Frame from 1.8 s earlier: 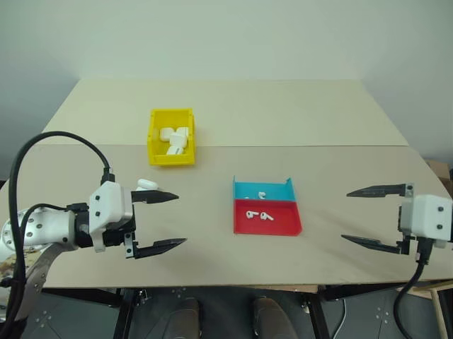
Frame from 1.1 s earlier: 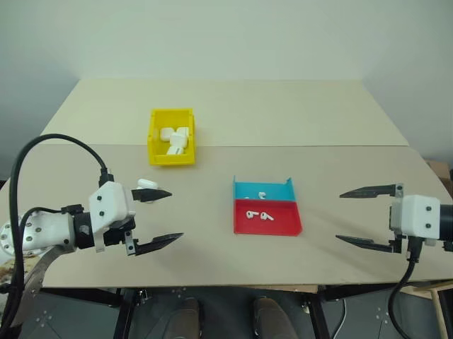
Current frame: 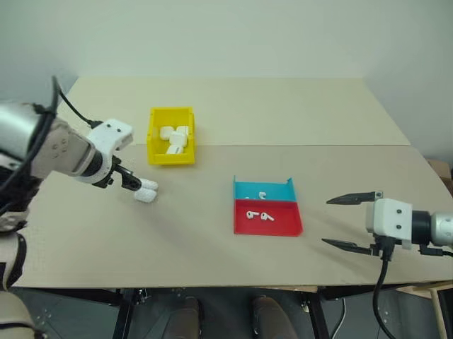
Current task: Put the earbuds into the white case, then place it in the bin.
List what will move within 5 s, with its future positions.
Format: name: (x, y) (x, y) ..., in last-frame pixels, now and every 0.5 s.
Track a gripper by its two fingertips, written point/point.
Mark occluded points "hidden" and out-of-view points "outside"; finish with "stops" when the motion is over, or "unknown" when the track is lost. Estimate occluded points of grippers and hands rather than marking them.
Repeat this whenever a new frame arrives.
white earbud charging case: (145, 191) (145, 191) (145, 191) (145, 191) (146, 189) (155, 187) (180, 201) (206, 216) (207, 223) stops
left gripper: (137, 183)/(141, 186) (143, 185)/(151, 193) (145, 186)/(156, 197) (144, 187)/(156, 198) (143, 186)/(155, 197) (152, 184)/(163, 195) (180, 193)/(191, 212) (208, 202)/(219, 229) (208, 209)/(219, 235) stops
right gripper: (326, 203)/(321, 239) (325, 208)/(320, 244) (326, 210)/(321, 246) (328, 210)/(322, 245) (329, 209)/(323, 244) (325, 207)/(320, 240) (307, 209)/(303, 235) (290, 210)/(287, 230) (275, 212)/(275, 224) (268, 212)/(268, 222) (265, 213)/(265, 222)

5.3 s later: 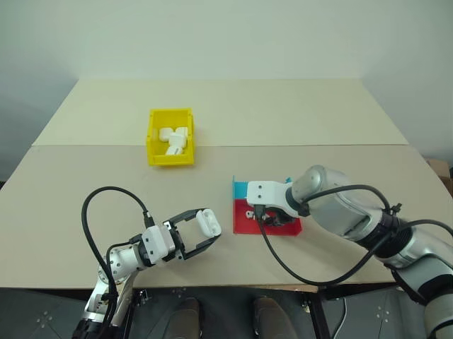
white earbud charging case: (208, 222) (209, 222) (209, 223) (211, 225) (213, 223) (220, 209) (228, 194) (230, 196) (232, 196) (236, 197) (226, 225)
white earbud: (266, 216) (266, 216) (266, 216) hidden hidden (268, 185) (257, 152) (239, 176) (234, 180) (239, 187) (229, 217)
left gripper: (208, 209)/(221, 234) (208, 208)/(221, 234) (209, 209)/(221, 234) (210, 211)/(222, 237) (212, 209)/(224, 235) (219, 194)/(233, 223) (228, 177)/(243, 214) (229, 177)/(244, 219) (231, 178)/(246, 219) (234, 179)/(249, 219) (227, 209)/(235, 243)
right gripper: (265, 213)/(265, 222) (264, 213)/(267, 220) (264, 214)/(267, 219) (264, 215)/(266, 219) (265, 214)/(268, 218) (265, 181)/(265, 189) (253, 144)/(251, 158) (235, 167)/(234, 183) (231, 170)/(230, 187) (239, 174)/(237, 200) (249, 177)/(246, 193)

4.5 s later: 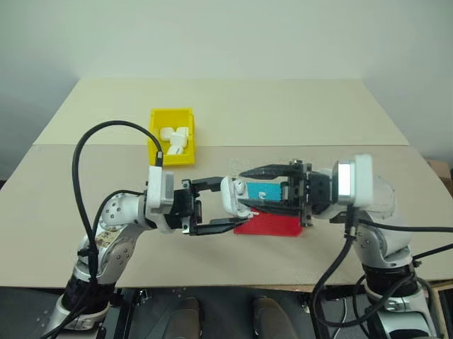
white earbud charging case: (236, 197) (226, 225) (218, 248) (220, 248) (221, 247) (221, 246) (221, 245) (223, 238) (229, 221) (234, 204) (241, 188)
white earbud: (239, 187) (229, 217) (220, 241) (222, 241) (223, 240) (223, 239) (223, 238) (225, 231) (231, 213) (236, 196) (243, 179)
white earbud: (262, 195) (262, 195) (262, 195) hidden hidden (262, 195) (262, 195) (265, 185) (273, 159) (280, 134) (281, 143)
left gripper: (234, 179)/(249, 219) (227, 209)/(235, 243) (221, 233)/(224, 263) (222, 233)/(225, 264) (223, 231)/(226, 262) (223, 231)/(226, 261) (223, 230)/(226, 260) (225, 223)/(229, 253) (229, 206)/(238, 237) (233, 189)/(246, 221) (239, 174)/(254, 208)
right gripper: (239, 174)/(237, 200) (249, 177)/(246, 193) (259, 182)/(254, 189) (264, 189)/(260, 196) (264, 190)/(263, 198) (262, 190)/(266, 198) (262, 191)/(266, 198) (265, 181)/(268, 188) (273, 154)/(272, 163) (281, 128)/(276, 138) (283, 136)/(275, 149)

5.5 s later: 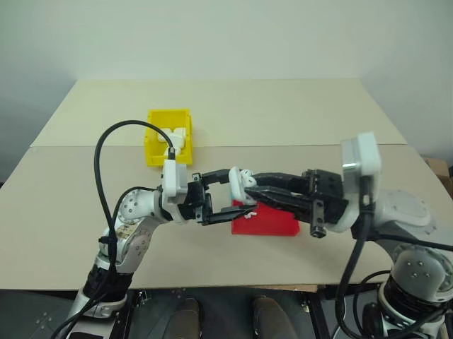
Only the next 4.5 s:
white earbud charging case: (243, 186) (243, 185) (244, 186) (248, 181) (262, 188) (272, 193) hidden hidden (179, 141) (180, 143)
left gripper: (241, 172)/(257, 206) (241, 171)/(258, 205) (243, 172)/(258, 206) (246, 168)/(261, 201) (260, 175)/(272, 206) (262, 175)/(273, 202) (221, 155)/(238, 172) (180, 135)/(204, 141) (167, 128)/(196, 136) (177, 145)/(198, 168)
right gripper: (251, 177)/(244, 190) (250, 182)/(245, 196) (254, 185)/(247, 202) (259, 184)/(252, 209) (253, 185)/(250, 196) (253, 185)/(252, 188) (266, 180)/(265, 183) (279, 175)/(279, 178) (295, 182)/(295, 185) (326, 200)/(325, 203)

